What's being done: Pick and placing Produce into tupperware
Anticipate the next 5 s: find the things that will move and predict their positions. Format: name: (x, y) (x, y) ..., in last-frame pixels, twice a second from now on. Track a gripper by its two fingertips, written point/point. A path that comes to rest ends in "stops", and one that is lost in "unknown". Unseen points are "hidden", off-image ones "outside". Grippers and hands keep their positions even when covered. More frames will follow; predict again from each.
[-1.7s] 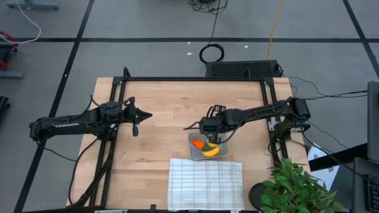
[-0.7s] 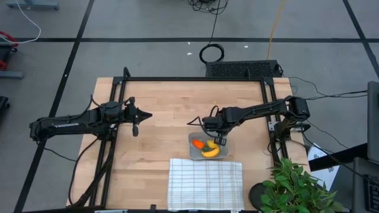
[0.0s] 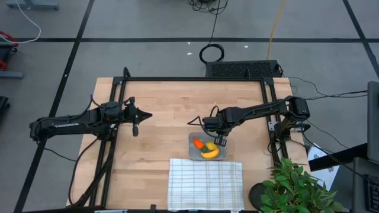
robot's right gripper: (222, 130)/(222, 130) (222, 129)/(222, 129) (215, 124)/(215, 124) (205, 127)/(205, 127) (204, 127)/(204, 127) (197, 129)/(197, 129) (196, 130)/(196, 130) (196, 128)/(196, 128) (201, 113)/(201, 113) (222, 102)/(222, 102) (250, 94)/(250, 94)

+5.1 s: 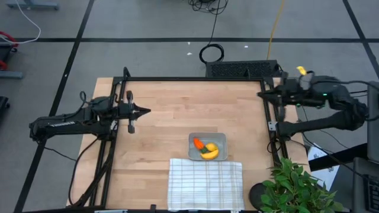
robot's left gripper: (151, 111)/(151, 111) (147, 103)/(147, 103) (145, 99)/(145, 99) (139, 98)/(139, 98) (140, 103)/(140, 103) (140, 103)/(140, 103) (140, 103)/(140, 103) (142, 105)/(142, 105) (145, 106)/(145, 106) (155, 110)/(155, 110) (157, 113)/(157, 113)
robot's right gripper: (257, 94)/(257, 94) (277, 93)/(277, 93) (288, 94)/(288, 94) (302, 93)/(302, 93) (304, 98)/(304, 98) (285, 99)/(285, 99) (269, 103)/(269, 103) (259, 109)/(259, 109) (250, 113)/(250, 113) (246, 115)/(246, 115) (245, 116)/(245, 116)

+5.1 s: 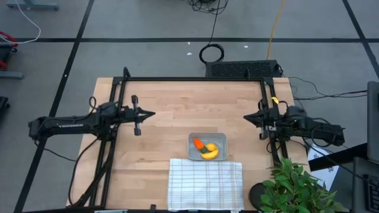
robot's left gripper: (156, 113)/(156, 113) (151, 114)/(151, 114) (148, 115)/(148, 115) (148, 116)/(148, 116) (147, 121)/(147, 121) stops

